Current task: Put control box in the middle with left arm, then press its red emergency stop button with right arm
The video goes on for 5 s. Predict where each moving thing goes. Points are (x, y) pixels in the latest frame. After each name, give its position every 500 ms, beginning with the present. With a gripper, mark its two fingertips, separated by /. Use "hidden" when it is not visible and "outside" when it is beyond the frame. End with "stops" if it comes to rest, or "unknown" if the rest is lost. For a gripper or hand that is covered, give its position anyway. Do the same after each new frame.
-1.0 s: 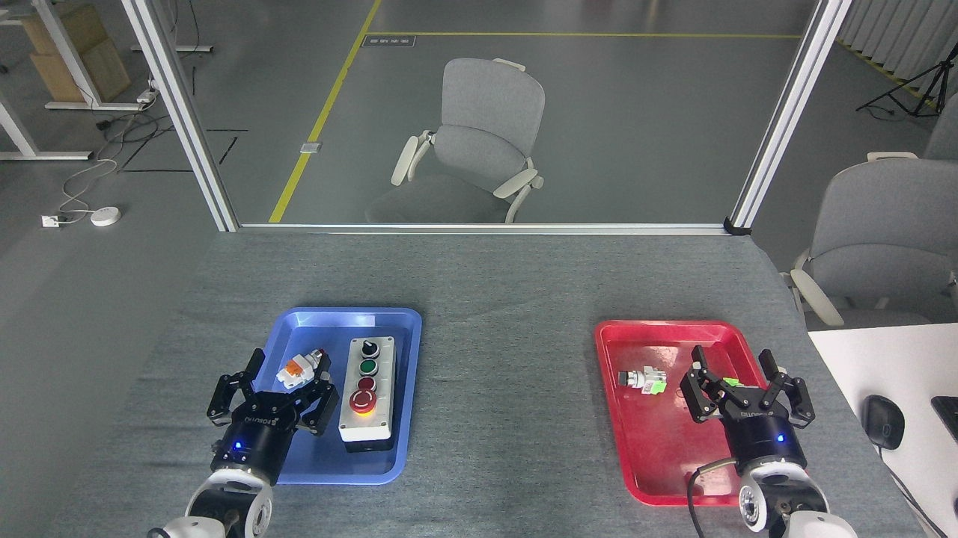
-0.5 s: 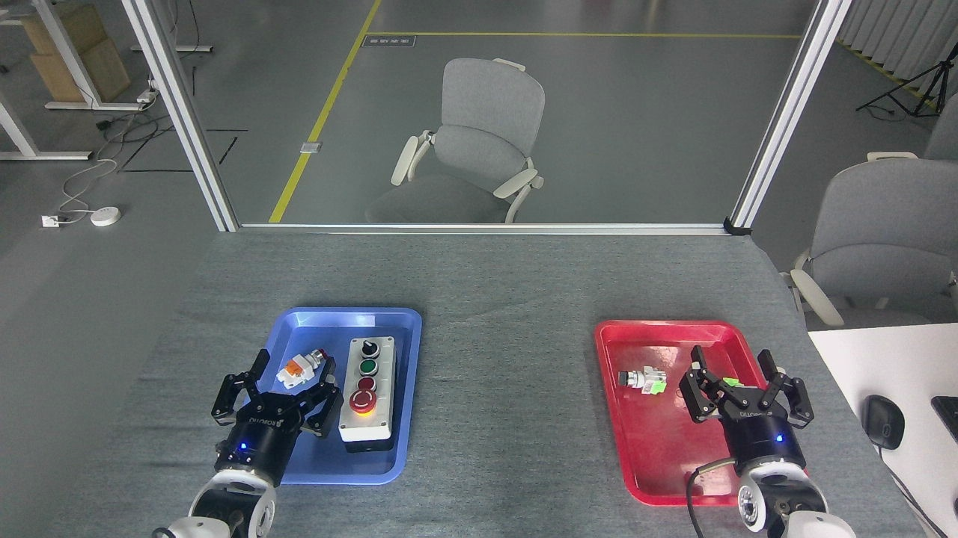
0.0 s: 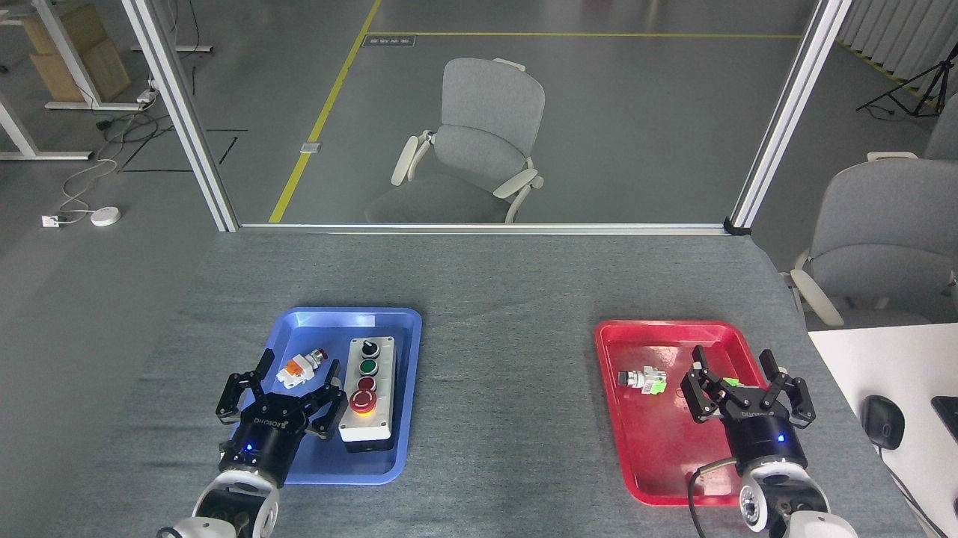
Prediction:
grey control box with buttons: (368, 392) (368, 392) (368, 392) (368, 392) (368, 392) (365, 389) (366, 372) (416, 362) (501, 377) (523, 394) (501, 388)
robot's left gripper: (271, 350)/(332, 358) (280, 347)/(340, 355) (329, 354)/(386, 363) (315, 386)/(374, 387) (335, 407)/(392, 405) (332, 404)/(388, 400) (348, 383)/(360, 381) (421, 366)/(433, 366) (493, 380)/(508, 384) (511, 391)/(527, 399) (485, 384)/(505, 390)

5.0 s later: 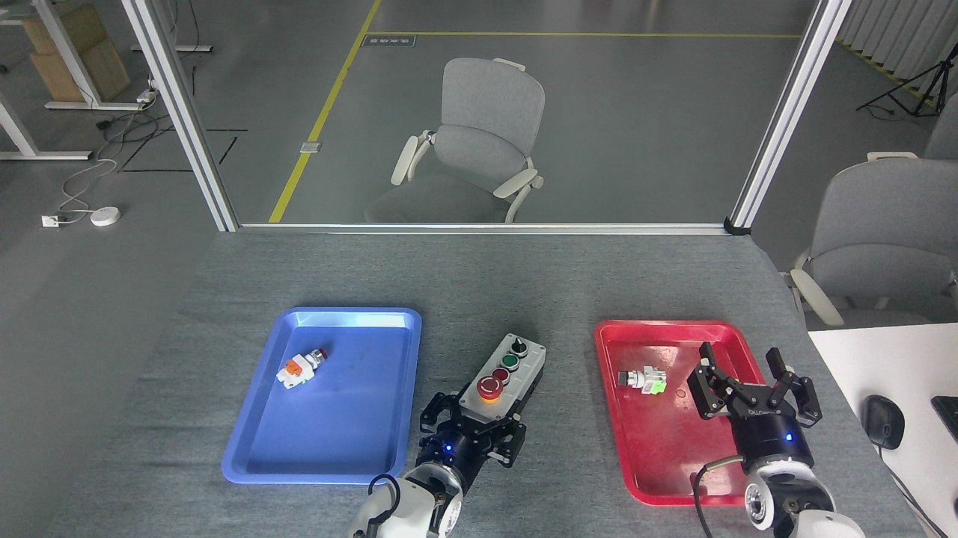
robot's left gripper: (488, 383)/(507, 390) (466, 389)/(517, 407) (468, 376)/(521, 393) (383, 326)/(438, 333) (251, 341)/(306, 339) (235, 344)/(291, 343) (222, 345)/(280, 344) (223, 348)/(281, 347) (210, 351)/(267, 345) stops
robot's right gripper: (766, 347)/(704, 344) (765, 348)/(704, 344) (757, 345)/(704, 342) (646, 281)/(646, 281) (496, 334)/(496, 334) (498, 375)/(498, 375) (498, 379)/(498, 379) (483, 387)/(483, 387) (478, 400)/(478, 400) (531, 358)/(482, 371) (677, 320)/(625, 314)

